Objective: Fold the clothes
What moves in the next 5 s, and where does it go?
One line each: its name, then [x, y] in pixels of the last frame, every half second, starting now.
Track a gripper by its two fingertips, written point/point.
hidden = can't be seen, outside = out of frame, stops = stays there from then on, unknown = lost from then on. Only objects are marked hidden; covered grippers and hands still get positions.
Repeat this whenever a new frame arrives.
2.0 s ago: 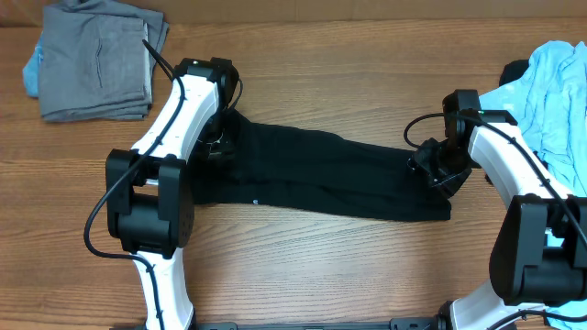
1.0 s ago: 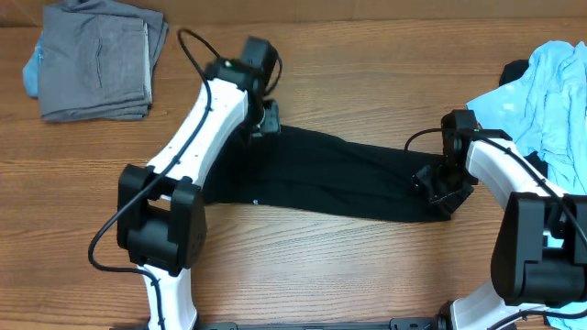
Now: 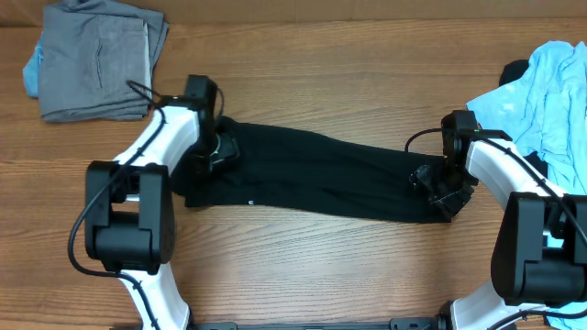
black garment: [301, 171] [283, 172] [271, 171] [271, 171] [276, 173] [281, 174] [285, 173] [288, 172] [283, 171] [277, 171] [276, 171]
robot's left gripper: [204, 170]/[229, 159] [175, 179]/[200, 162] [144, 152]/[176, 130] [173, 150]/[212, 129] [179, 149]/[218, 129] stops
robot's right gripper: [417, 190]/[441, 210] [405, 176]/[431, 201] [413, 146]/[450, 170] [395, 169]/[431, 185] [380, 177]/[411, 192] [393, 196]/[394, 196] [443, 185]/[444, 186] [409, 171]/[410, 171] [356, 167]/[357, 167] [327, 174]/[332, 176] [294, 167]/[328, 177]

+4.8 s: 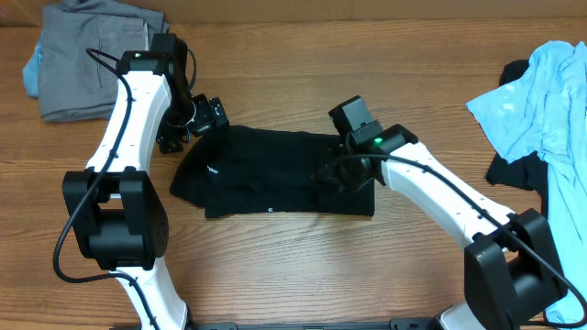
robot's left gripper: [182, 149]/[221, 130] [182, 151]/[221, 132] [181, 152]/[221, 133] [181, 152]/[221, 133] [181, 152]/[221, 133] [181, 152]/[221, 133] [182, 150]/[221, 131] [182, 150]/[221, 131] [173, 147]/[214, 131] [156, 141]/[192, 133] [172, 168]/[205, 163]
robot's right gripper: [318, 172]/[326, 175] [303, 156]/[338, 170] [319, 150]/[352, 164] [313, 151]/[337, 162] [302, 142]/[319, 150] [292, 141]/[314, 149] [307, 137]/[334, 147] [281, 172]/[296, 176] [273, 155]/[312, 161] [277, 152]/[318, 156] [279, 150]/[320, 155]

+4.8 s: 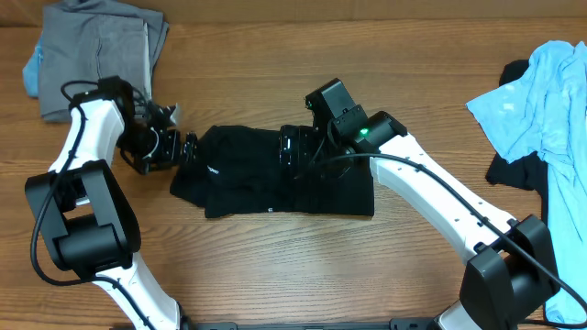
black garment: [276, 171] [276, 171] [276, 171] [276, 171] [276, 171] [276, 171] [276, 171] [276, 171] [278, 171] [271, 171] [237, 167]
robot's left gripper: [171, 169]/[205, 163] [168, 163]/[202, 159] [173, 167]/[206, 161] [194, 172]/[221, 166] [192, 172]/[218, 165] [190, 171]/[216, 163] [191, 176]/[216, 168] [194, 177]/[217, 171] [207, 171]/[225, 167] [207, 170]/[208, 170] [162, 162]/[163, 162]

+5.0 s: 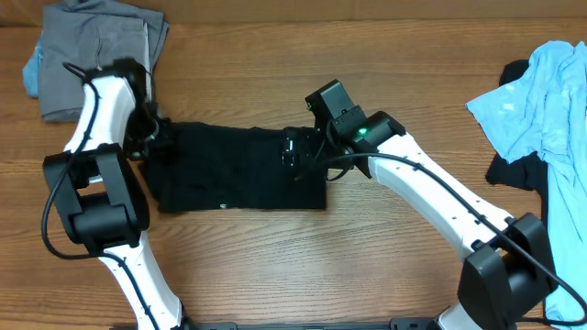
black garment: [237, 167] [243, 167] [266, 171] [277, 169] [288, 167] stops
robot's left gripper: [162, 162]/[163, 162] [190, 142]/[191, 142] [246, 155]/[247, 155] [277, 148]/[278, 148] [299, 149]/[308, 150] [302, 153]/[322, 155] [195, 135]/[238, 123] [183, 149]/[225, 136] [185, 157]/[227, 143] stops
robot's right gripper: [283, 152]/[324, 155] [323, 126]/[363, 137] [354, 131]/[390, 148] [329, 142]/[361, 156] [323, 147]/[351, 158] [335, 144]/[364, 160] [343, 128]/[369, 143] [300, 139]/[322, 141] [311, 143]/[327, 144] [311, 144]/[320, 145] [315, 145]/[315, 145]

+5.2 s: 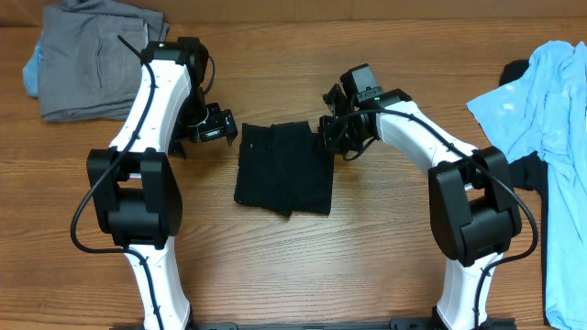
black garment: [284, 168] [290, 168] [296, 168] [297, 168] [297, 168] [297, 168] [300, 170] [305, 174] stops
robot's left gripper: [185, 157]/[227, 143] [186, 155]/[227, 141] [186, 155]/[227, 141] [186, 155]/[227, 141] [186, 154]/[227, 140] [186, 153]/[228, 140] [186, 154]/[228, 140] [186, 154]/[228, 141] [187, 153]/[228, 140] [187, 152]/[228, 139] [196, 146]/[237, 134]
robot's right gripper: [316, 148]/[316, 148] [332, 154]/[333, 154] [351, 154]/[351, 154] [350, 161]/[371, 166] [323, 169]/[345, 171] [324, 189]/[338, 190] [341, 207]/[341, 207] [347, 198]/[361, 200] [310, 148]/[320, 149] [320, 161]/[330, 164] [350, 158]/[363, 162]

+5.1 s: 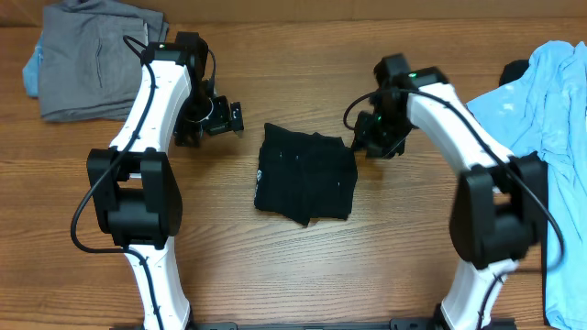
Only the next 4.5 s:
black garment: [305, 174] [305, 174] [305, 174] [287, 149] [270, 124] [231, 96] [178, 66] [143, 48] [133, 46] [124, 44]
robot's left gripper: [200, 146]/[241, 135] [242, 166]/[273, 157] [254, 166]/[281, 158] [277, 167]/[289, 165] [264, 142]/[266, 142] [193, 57]/[197, 58] [130, 42]/[134, 42] [109, 37]/[113, 37] [108, 13]/[113, 13] [83, 33]/[87, 33]
robot's right gripper: [354, 148]/[369, 153] [358, 133]/[379, 139] [356, 132]/[380, 138] [357, 132]/[381, 138] [358, 133]/[383, 139] [360, 140]/[386, 147] [359, 140]/[389, 149] [359, 140]/[390, 150] [361, 140]/[392, 150] [363, 145]/[394, 155]

